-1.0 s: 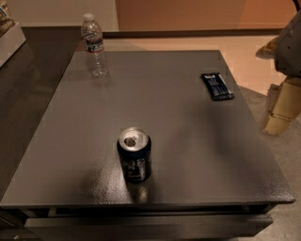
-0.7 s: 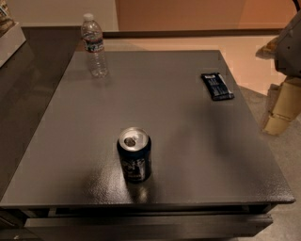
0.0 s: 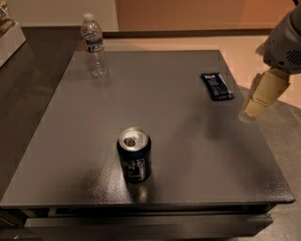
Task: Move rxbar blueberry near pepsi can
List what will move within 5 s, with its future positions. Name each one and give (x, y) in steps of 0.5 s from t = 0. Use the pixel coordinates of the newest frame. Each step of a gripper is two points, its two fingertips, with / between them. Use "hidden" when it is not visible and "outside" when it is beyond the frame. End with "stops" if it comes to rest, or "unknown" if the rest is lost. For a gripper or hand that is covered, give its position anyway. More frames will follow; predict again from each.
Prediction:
dark blue RXBAR snack bar: (217, 87) (217, 87) (217, 87) (217, 87) (217, 87) (217, 87) (218, 86) (218, 86) (218, 86) (211, 86) (206, 84)
robot gripper with beige fingers: (245, 119)/(257, 52) (228, 100)/(260, 51) (214, 90)/(256, 54) (200, 85)/(248, 58) (191, 86)/(244, 66) (191, 90)/(245, 75) (197, 92)/(243, 80) (207, 92)/(239, 84) (216, 93)/(235, 88) (209, 94)/(227, 88) (205, 93)/(222, 87)

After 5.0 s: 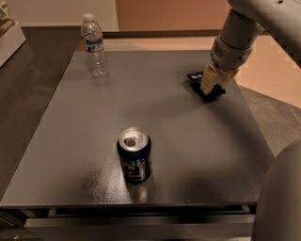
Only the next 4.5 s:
dark blue RXBAR snack bar: (206, 84) (195, 92) (185, 104) (179, 115) (172, 124) (165, 135) (161, 144) (162, 146) (164, 149) (164, 149)
robot gripper with beige fingers: (205, 93)/(222, 87) (196, 101)/(212, 94) (188, 114)/(203, 105) (183, 126)/(198, 117) (178, 137)/(192, 126) (173, 149)/(186, 136) (168, 159)/(181, 145) (168, 161)/(182, 147) (166, 163)/(183, 146) (158, 172)/(190, 136)

